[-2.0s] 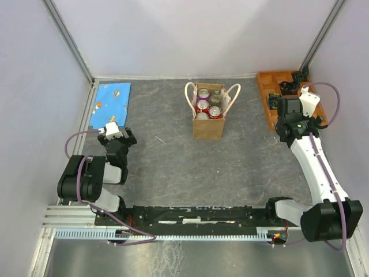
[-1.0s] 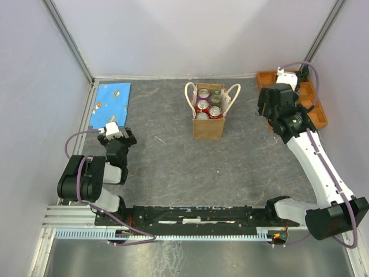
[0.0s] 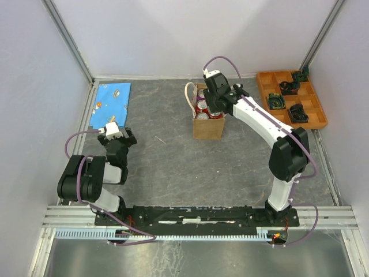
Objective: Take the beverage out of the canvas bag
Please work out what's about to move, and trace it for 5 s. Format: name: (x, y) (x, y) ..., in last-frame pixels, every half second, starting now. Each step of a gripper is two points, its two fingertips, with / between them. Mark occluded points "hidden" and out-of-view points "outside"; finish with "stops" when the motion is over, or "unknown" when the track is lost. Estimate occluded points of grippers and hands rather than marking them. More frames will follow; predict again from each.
purple soda can: (202, 122) (203, 123) (203, 123) (202, 123) (201, 123) (200, 123) (200, 123) (200, 123) (201, 120) (205, 108) hidden
robot's right gripper: (211, 109)/(219, 107) (206, 125)/(224, 119) (204, 124)/(222, 117) (198, 124)/(213, 117) (192, 122)/(206, 114) (189, 123)/(202, 115) (190, 125)/(202, 118) (190, 124)/(202, 117) (192, 122)/(204, 115) (199, 102)/(213, 95) (241, 80)/(262, 77)

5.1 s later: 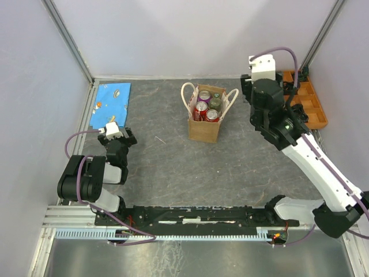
red cola can: (212, 121) (212, 121) (212, 121) (212, 121) (212, 121) (212, 121) (212, 121) (212, 121) (212, 121) (212, 119) (214, 106)
robot's right gripper: (252, 85)/(273, 84) (244, 137)/(260, 136) (229, 135)/(244, 134) (228, 137)/(243, 137) (231, 124)/(252, 125) (221, 88)/(229, 87) (205, 111)/(221, 107) (203, 119)/(221, 113) (204, 122)/(219, 117) (205, 122)/(219, 118) (206, 105)/(221, 101)

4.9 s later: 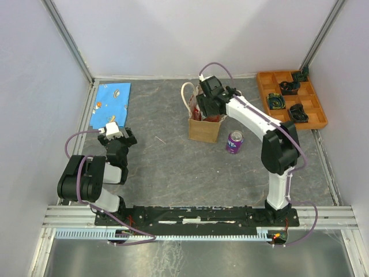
red cola can: (212, 115) (217, 115) (222, 130) (218, 144) (215, 148) stops
robot's right gripper: (205, 115)/(220, 111) (209, 96)/(226, 91) (216, 126)/(233, 120) (209, 146)/(224, 139) (205, 148)/(219, 141) (207, 151)/(220, 144) (206, 151)/(224, 143) (201, 129)/(220, 120) (195, 107)/(207, 102) (197, 107)/(213, 103) (193, 109)/(210, 105)

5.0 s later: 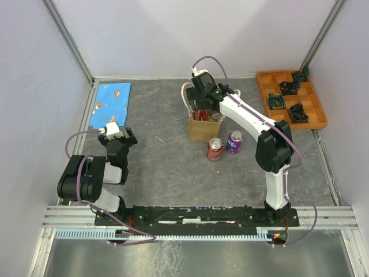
red cola can: (201, 113) (201, 113) (201, 112) (201, 109) (203, 95) (234, 116) (248, 146) (241, 163) (237, 165) stops
robot's right gripper: (193, 108)/(210, 104) (192, 111)/(208, 107) (194, 111)/(208, 108) (195, 112)/(208, 108) (194, 93)/(210, 88) (229, 109)/(248, 105) (244, 150)/(262, 148) (234, 160)/(250, 159) (230, 162)/(245, 161) (229, 160)/(250, 159) (230, 124)/(252, 123)

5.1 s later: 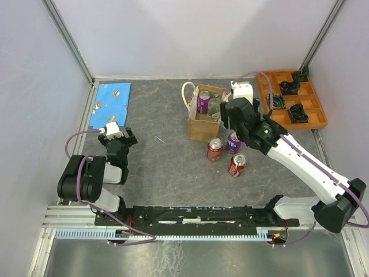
clear glass bottle: (214, 107) (214, 107) (214, 107) (214, 107) (214, 107) (215, 105) (216, 100) (218, 108) (226, 141) (222, 160) (218, 168)
robot's right gripper: (227, 117)/(248, 115) (208, 99)/(222, 97) (207, 97)/(219, 95) (209, 98)/(219, 96) (211, 95)/(217, 94) (211, 96)/(217, 94) (213, 83)/(220, 82) (214, 95)/(222, 92) (221, 136)/(228, 132) (215, 157)/(221, 153) (211, 160)/(217, 156)

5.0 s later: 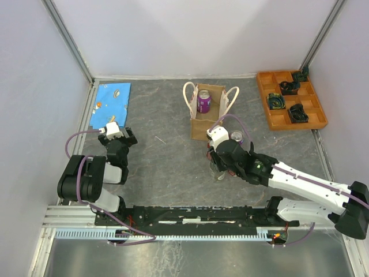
purple soda can: (204, 102) (204, 102) (204, 102) (204, 102) (204, 102) (204, 102) (204, 102) (204, 102) (204, 101) (203, 99) (203, 81)
robot's right gripper: (211, 160)/(217, 156) (211, 158)/(217, 155) (206, 161)/(222, 153) (200, 133)/(219, 124) (209, 86)/(225, 84) (198, 95)/(212, 93) (197, 100)/(212, 97) (196, 97)/(212, 94) (199, 100)/(211, 97) (199, 99)/(211, 96) (197, 80)/(212, 77)

